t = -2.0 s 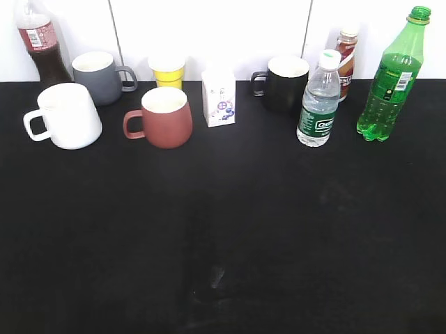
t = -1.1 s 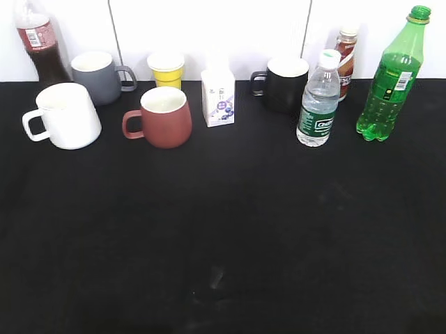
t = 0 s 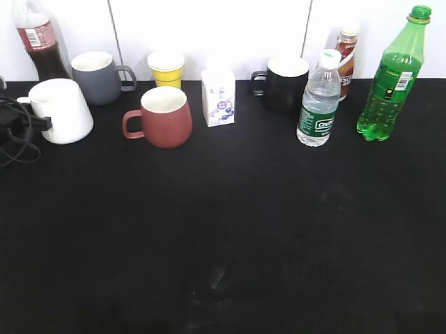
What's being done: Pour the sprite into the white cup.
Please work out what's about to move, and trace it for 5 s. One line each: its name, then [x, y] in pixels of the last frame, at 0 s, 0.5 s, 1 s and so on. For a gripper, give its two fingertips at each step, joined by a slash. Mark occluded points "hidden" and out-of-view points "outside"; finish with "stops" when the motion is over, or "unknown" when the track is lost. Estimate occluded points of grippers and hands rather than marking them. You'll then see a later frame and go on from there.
white mug: [58, 111] [30, 59] [116, 88] [116, 88] [116, 88] [116, 88] [122, 96] [132, 108] [130, 105] [132, 108] [132, 108]
green Sprite bottle: [393, 81] [393, 81] [393, 81] [394, 78] [395, 76] [407, 58] [347, 33] [224, 18] [218, 24] [215, 31] [215, 31]
robot's left gripper: [27, 107]/[31, 107] outside [83, 65]/[86, 66] [82, 65]/[86, 66] [83, 65]/[86, 66] [83, 65]/[86, 66] [83, 65]/[86, 66] [104, 76]/[107, 78] [102, 83]/[105, 85] stops
robot's right gripper: outside outside outside [376, 119]/[416, 123] [359, 105]/[392, 109] [363, 100]/[388, 101] outside [217, 56]/[235, 34] [248, 37]/[257, 9] [253, 27]/outside [255, 22]/outside

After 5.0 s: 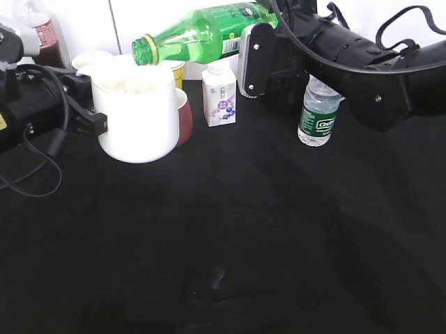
white mug: [132, 108] [132, 109] [132, 110] [130, 100] [99, 103] [60, 109] [68, 112] stops
green Sprite bottle: [215, 31] [213, 31] [213, 29] [218, 14] [242, 6] [270, 0] [272, 0] [284, 0] [420, 21] [404, 68] [400, 76]
robot's left gripper: [102, 81]/[105, 82] [102, 81]/[105, 82] [102, 81]/[105, 83] [102, 75]/[105, 76] [22, 46]/[26, 46] [26, 103]/[29, 103] [32, 103]/[44, 102] [0, 103]/[16, 102] outside/[13, 71] [8, 78]/[24, 81] [11, 79]/[27, 82]
robot's right gripper: [255, 23]/outside [255, 19]/outside [256, 15]/outside [254, 13]/outside [249, 16]/[272, 4] [249, 16]/[272, 7] [249, 12]/[273, 3] [260, 1]/outside [441, 42]/outside [375, 98]/[396, 97] [368, 115]/[403, 115]

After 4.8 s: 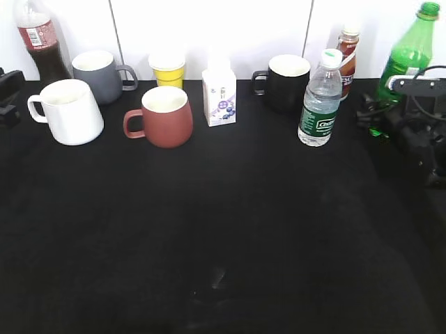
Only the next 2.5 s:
robot's left gripper: [9, 78]/[24, 81] [33, 124]/[52, 126] outside/[1, 187] outside stops
robot's right gripper: [366, 100]/[397, 101] [385, 142]/[421, 143] outside outside stops

